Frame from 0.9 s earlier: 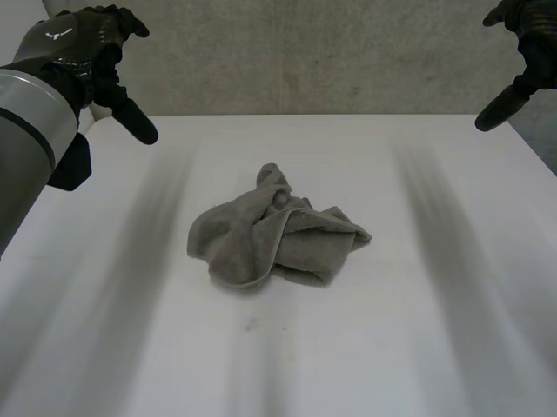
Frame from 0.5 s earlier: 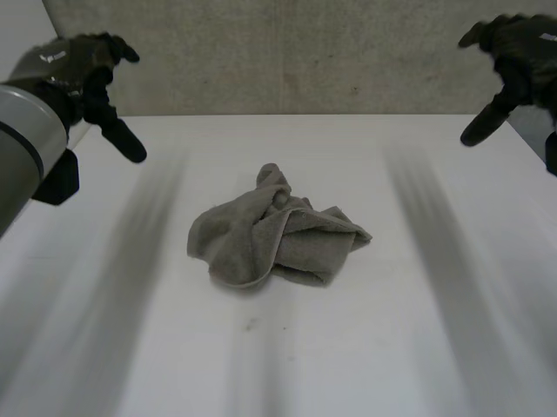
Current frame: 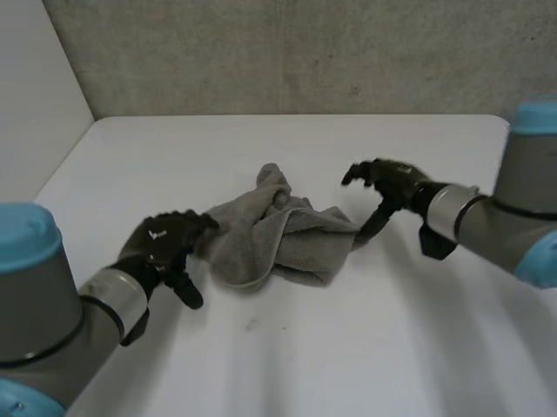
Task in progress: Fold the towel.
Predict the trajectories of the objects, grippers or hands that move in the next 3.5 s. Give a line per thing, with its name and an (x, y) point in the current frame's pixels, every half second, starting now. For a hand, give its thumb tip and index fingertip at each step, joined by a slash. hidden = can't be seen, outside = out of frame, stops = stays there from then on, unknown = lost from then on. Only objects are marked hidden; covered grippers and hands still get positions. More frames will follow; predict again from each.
gray towel: (271, 232) (278, 229) (285, 227) (293, 224) (301, 221) (305, 220) (300, 213) (295, 208)
left hand: (198, 304)/(216, 226) (225, 282)/(239, 227) (231, 265)/(241, 228) (205, 256)/(211, 228) (178, 246)/(181, 228) (160, 238)/(163, 226) (148, 169)/(154, 156) (148, 143)/(156, 130)
right hand: (357, 242)/(344, 182) (342, 234)/(333, 191) (342, 235)/(337, 204) (367, 248)/(360, 223) (392, 261)/(384, 241) (426, 268)/(412, 246) (402, 281)/(384, 211) (294, 292)/(282, 218)

